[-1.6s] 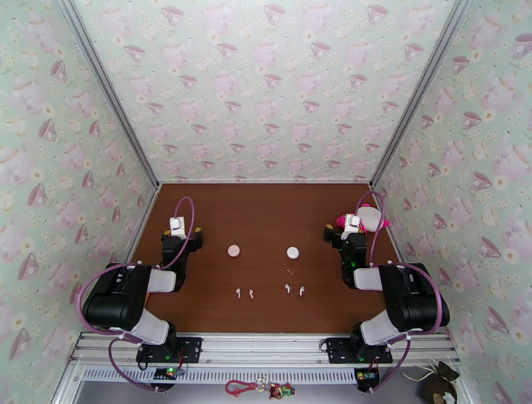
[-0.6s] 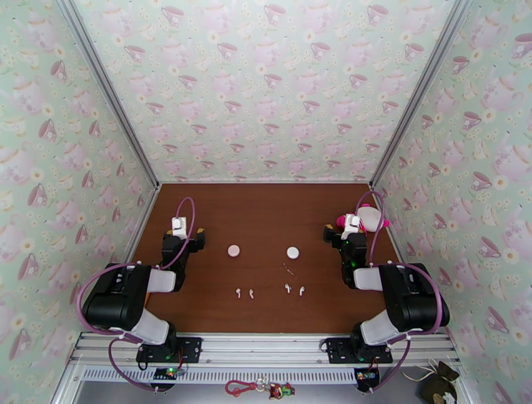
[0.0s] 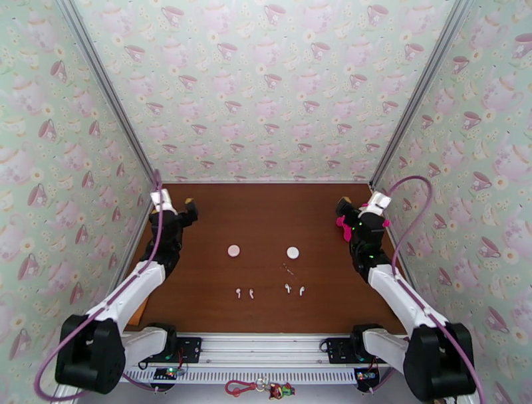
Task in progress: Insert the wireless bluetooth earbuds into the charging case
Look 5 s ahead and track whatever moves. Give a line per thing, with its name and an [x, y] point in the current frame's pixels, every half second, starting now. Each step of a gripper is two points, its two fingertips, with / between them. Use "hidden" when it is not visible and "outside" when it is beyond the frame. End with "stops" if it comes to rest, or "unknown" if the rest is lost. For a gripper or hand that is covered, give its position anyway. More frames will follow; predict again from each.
left gripper: [158, 204]/[190, 200] [178, 222]/[209, 219] [199, 240]/[228, 238] [218, 257]/[246, 255] [221, 257]/[247, 254] [223, 256]/[247, 252] [223, 255]/[246, 251] [224, 254]/[245, 250] [228, 255]/[242, 249] [231, 256]/[240, 248] [235, 256]/[240, 246]
right gripper: [345, 199]/[372, 212] [335, 215]/[354, 219] [325, 230]/[336, 226] [315, 245]/[319, 233] [311, 247]/[315, 235] [308, 249]/[311, 237] [306, 251]/[309, 238] [305, 251]/[307, 239] [308, 248]/[311, 236] [311, 245]/[314, 233] [331, 247]/[329, 233]

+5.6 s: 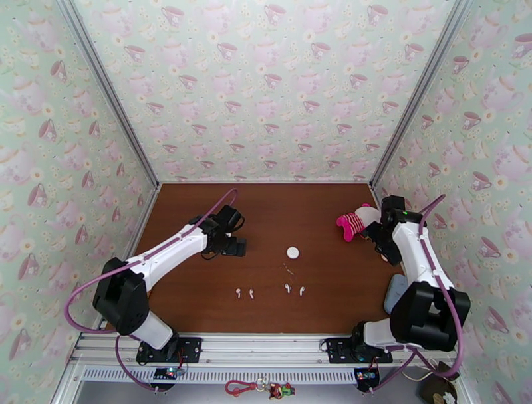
left gripper: [242, 254]/[244, 244] [240, 259]/[241, 247] [241, 260]/[243, 248] [242, 262]/[245, 250] [243, 263]/[246, 251] stops
right gripper: [384, 259]/[365, 237] [385, 256]/[369, 237] [385, 255]/[373, 236] [387, 260]/[375, 241] [389, 263]/[376, 244] [387, 265]/[375, 244] [386, 264]/[373, 242] [385, 263]/[371, 241] [386, 263]/[373, 241] [388, 264]/[375, 242] [388, 264]/[376, 244]

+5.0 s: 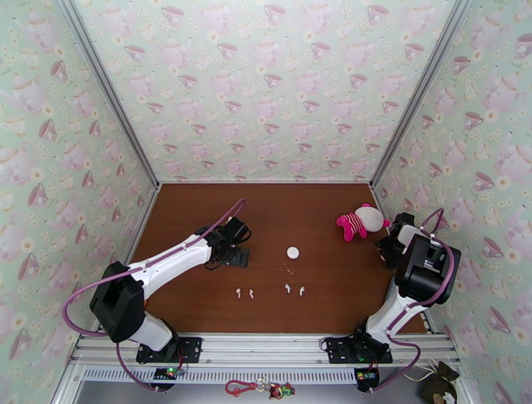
pink round charging case: [386, 254] [387, 255] [383, 255] hidden hidden hidden [244, 262] stops
left gripper: [244, 266]/[248, 254] [244, 266]/[248, 254] [244, 266]/[248, 254] [243, 266]/[246, 253] [233, 265]/[234, 252] [217, 264]/[215, 251] [212, 264]/[208, 251] [213, 265]/[210, 252] stops
right gripper: [388, 264]/[377, 244] [388, 264]/[377, 245] [385, 265]/[374, 246] [374, 263]/[362, 245] [328, 256]/[319, 243] [264, 261]/[263, 251] [237, 265]/[243, 256] [236, 258]/[241, 248] [237, 254]/[239, 243] stops

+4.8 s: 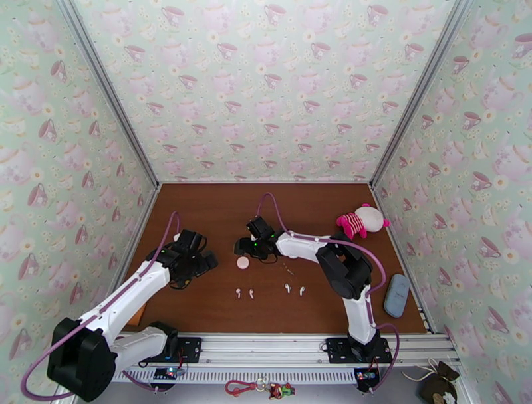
pink round charging case: [243, 263] [241, 265] [234, 272] [234, 272] [234, 272] [233, 272] [233, 272] [233, 272] hidden hidden hidden
left gripper: [216, 266]/[211, 254] [215, 267]/[210, 255] [215, 268]/[214, 256] [215, 274]/[230, 262] [215, 280]/[245, 267] [218, 280]/[245, 269] [220, 280]/[246, 271] [222, 279]/[246, 273] [224, 280]/[243, 273] [226, 280]/[240, 273] [230, 283]/[240, 275]
right gripper: [235, 254]/[238, 244] [231, 259]/[232, 248] [230, 267]/[233, 256] [255, 257]/[256, 245] [278, 248]/[278, 235] [283, 249]/[284, 236] [289, 250]/[290, 237] [294, 251]/[295, 238] [288, 253]/[289, 241] [282, 255]/[283, 244] [277, 258]/[276, 247]

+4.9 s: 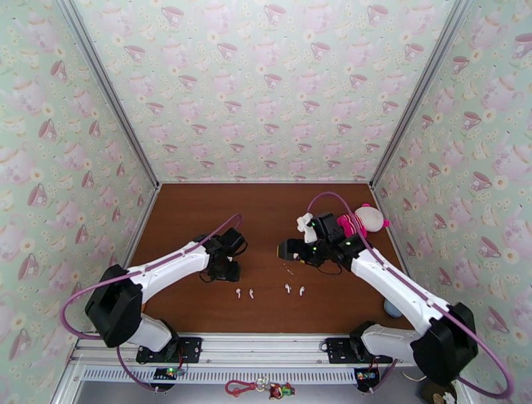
left gripper: [228, 280]/[238, 273] [238, 292]/[248, 283] [245, 292]/[253, 281] [251, 288]/[258, 276] [255, 288]/[263, 275] [258, 288]/[264, 276] [259, 289]/[266, 278] [259, 292]/[268, 280] [260, 294]/[269, 282] [258, 290]/[264, 279] [257, 285]/[259, 277]
right gripper: [278, 257]/[278, 246] [273, 265]/[265, 252] [268, 269]/[258, 256] [264, 272]/[256, 261] [262, 274]/[254, 264] [262, 276]/[255, 266] [263, 275]/[256, 266] [262, 274]/[255, 266] [260, 273]/[254, 265] [259, 272]/[256, 266] [257, 271]/[258, 266]

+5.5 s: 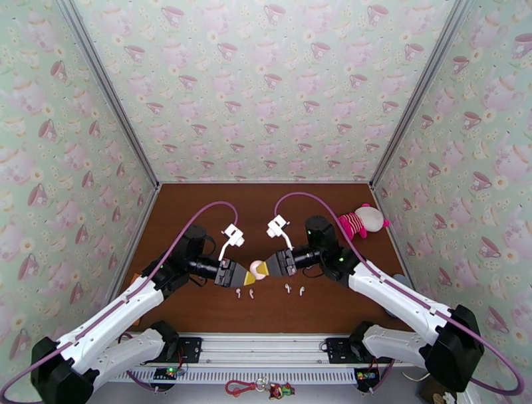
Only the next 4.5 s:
pink round charging case: [258, 269] [256, 271] [257, 273] [254, 273] [248, 279] [243, 283] [243, 286] [241, 287] [234, 278] [222, 269]
left gripper: [255, 281]/[254, 274] [255, 279]/[254, 274] [255, 280]/[254, 274] [254, 282]/[248, 274] [248, 287]/[242, 277] [244, 291]/[238, 280] [244, 294]/[238, 283] [242, 296]/[236, 285] [236, 288]/[230, 277] [225, 280]/[218, 269]
right gripper: [256, 270]/[260, 267] [254, 272]/[258, 268] [254, 274]/[258, 269] [257, 278]/[262, 267] [253, 283]/[258, 271] [249, 286]/[254, 273] [244, 284]/[252, 272] [243, 279]/[251, 270] [247, 272]/[254, 265] [249, 274]/[252, 265]

